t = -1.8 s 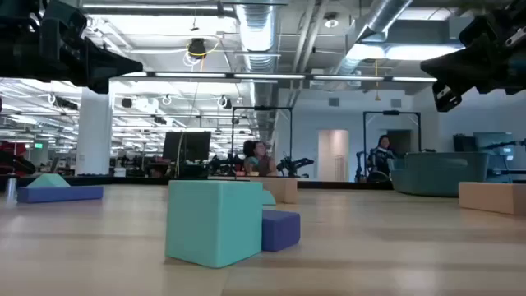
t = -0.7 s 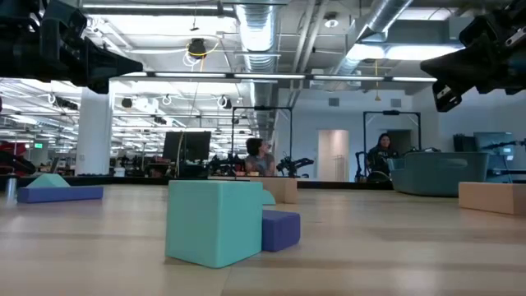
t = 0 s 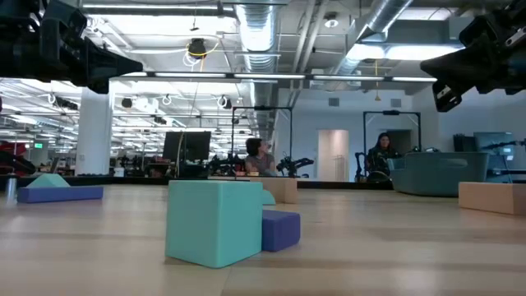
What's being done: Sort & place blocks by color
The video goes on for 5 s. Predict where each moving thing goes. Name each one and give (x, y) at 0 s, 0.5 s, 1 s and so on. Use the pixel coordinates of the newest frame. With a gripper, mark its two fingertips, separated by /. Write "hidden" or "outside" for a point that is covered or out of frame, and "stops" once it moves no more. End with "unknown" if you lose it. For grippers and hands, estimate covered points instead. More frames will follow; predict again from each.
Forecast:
robot's left gripper: (142, 70)/(142, 70) (142, 70)/(142, 70) (142, 74)/(142, 74) (135, 53)/(135, 53) (154, 58)/(154, 57) (159, 72)/(164, 63) (185, 57)/(190, 46) (200, 43)/(204, 35) (199, 51)/(203, 43) (189, 73)/(195, 66) (194, 71)/(197, 62)
robot's right gripper: (424, 69)/(421, 72) (424, 68)/(421, 72) (424, 69)/(420, 71) (410, 46)/(410, 48) (409, 81)/(410, 84) (386, 52)/(387, 56) (357, 48)/(358, 51) (344, 70)/(346, 74) (415, 137)/(421, 140) (434, 118)/(463, 130) outside

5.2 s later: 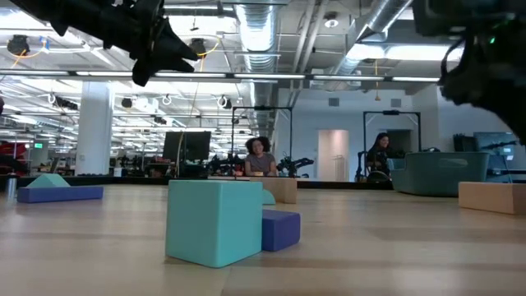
small purple block: hidden hidden hidden hidden (426, 169) (293, 123) (155, 87) hidden hidden hidden hidden
robot's left gripper: (194, 69)/(198, 59) (193, 66)/(197, 56) (192, 65)/(197, 56) (192, 65)/(197, 55) (174, 81)/(179, 70) (122, 87)/(127, 70) (120, 73)/(123, 57) (105, 84)/(106, 69) stops
robot's right gripper: outside (509, 193)/outside outside (507, 206)/(515, 205) (394, 167)/(399, 169) (273, 110)/(276, 116) (144, 73)/(150, 81) (28, 37)/(39, 49) outside outside outside

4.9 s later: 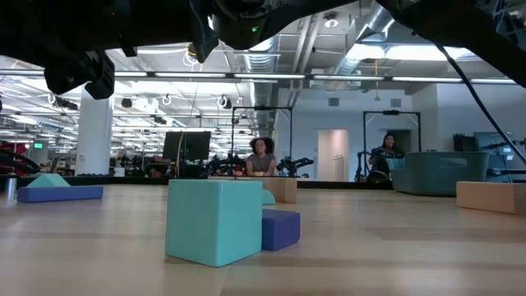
long purple block: (236, 226) (236, 226) (236, 226) (236, 226) (236, 226) (236, 226) (236, 226) (254, 225) (282, 224) (291, 224) (291, 224)
teal cube: (215, 223) (215, 223) (215, 223) (215, 223) (215, 223) (215, 223) (222, 224) (231, 225) stops
robot's left gripper: (109, 84)/(108, 70) (110, 85)/(111, 71) (115, 80)/(116, 66) (115, 81)/(120, 66) (169, 24)/(171, 1) outside outside (123, 16)/outside (115, 40)/(102, 21) (103, 58)/(91, 41) (98, 64)/(84, 50)
robot's right gripper: outside outside (78, 22)/(105, 43) (130, 97)/(151, 118) (206, 107)/(216, 134) (225, 116)/(245, 147) (178, 170)/(224, 190) (217, 220)/(255, 220) (266, 230)/(289, 230) (314, 187)/(317, 188) (301, 183)/(357, 193)

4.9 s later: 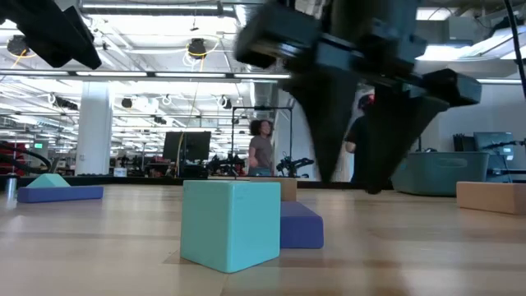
long purple block: (291, 224) (292, 224) (324, 224) (210, 176) (136, 147) (61, 118) (2, 95) hidden hidden hidden hidden
teal triangular block: (48, 187) (48, 187) (48, 187) (48, 187) (48, 187) (48, 187) (51, 187) (63, 187) (76, 187) stops
robot's left gripper: (98, 64)/(84, 50) (81, 72)/(63, 57) (62, 83)/(40, 68) (67, 76)/(48, 59) outside outside outside outside (158, 17)/(165, 4) (159, 41)/(166, 31) (160, 45)/(167, 35)
robot's right gripper: (323, 189)/(370, 193) (257, 217)/(321, 233) (290, 228)/(309, 230) (184, 168)/(204, 178) (43, 4)/(56, 27) outside outside (65, 100)/(84, 112) (61, 134)/(77, 136) (88, 176)/(96, 175) (139, 194)/(142, 195)

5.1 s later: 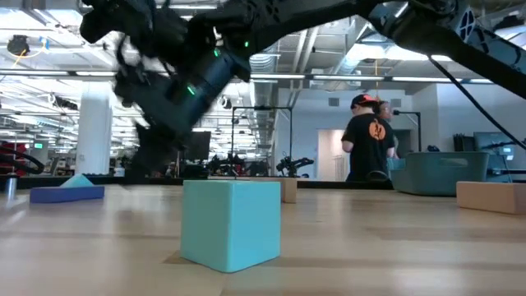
long purple block: (67, 194) (91, 195) (130, 196) (143, 197) (129, 187) (94, 163) (59, 139) hidden hidden hidden hidden
robot's left gripper: (159, 46)/(166, 37) (158, 48)/(164, 38) (159, 49)/(165, 41) (153, 57)/(159, 51) (152, 68)/(159, 64) (155, 67)/(165, 62) (183, 30)/(191, 17) (156, 0)/outside (133, 17)/(135, 8) (133, 18)/(135, 8) (151, 0)/outside
robot's right gripper: (121, 180)/(124, 181) (70, 193)/(71, 193) (137, 168)/(138, 169) (136, 160)/(123, 153) (154, 199)/(134, 189) (147, 218)/(148, 215) (113, 200)/(121, 203) outside outside outside outside/(137, 5)

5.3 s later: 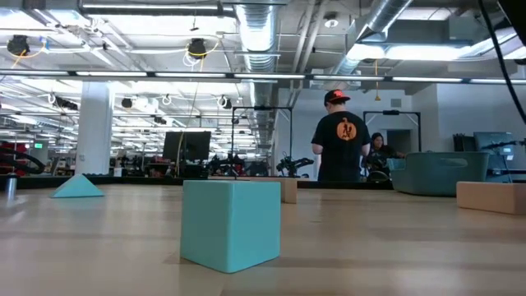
robot's left gripper: outside (196, 1)/outside (214, 53)/(221, 48) (244, 77)/(249, 73) (240, 100)/(244, 97) (239, 100)/(243, 97) (231, 103)/(235, 100) (227, 102)/(232, 99) (229, 99)/(233, 95) (240, 84)/(245, 79) (248, 87)/(253, 84)
robot's right gripper: outside (259, 32)/(258, 41) (242, 113)/(251, 119) (248, 154)/(254, 157) (258, 177)/(258, 177) (270, 188)/(270, 188) (320, 189)/(320, 189) (324, 167)/(329, 165) (332, 161)/(354, 166) (324, 173)/(348, 178) (295, 188)/(319, 193)

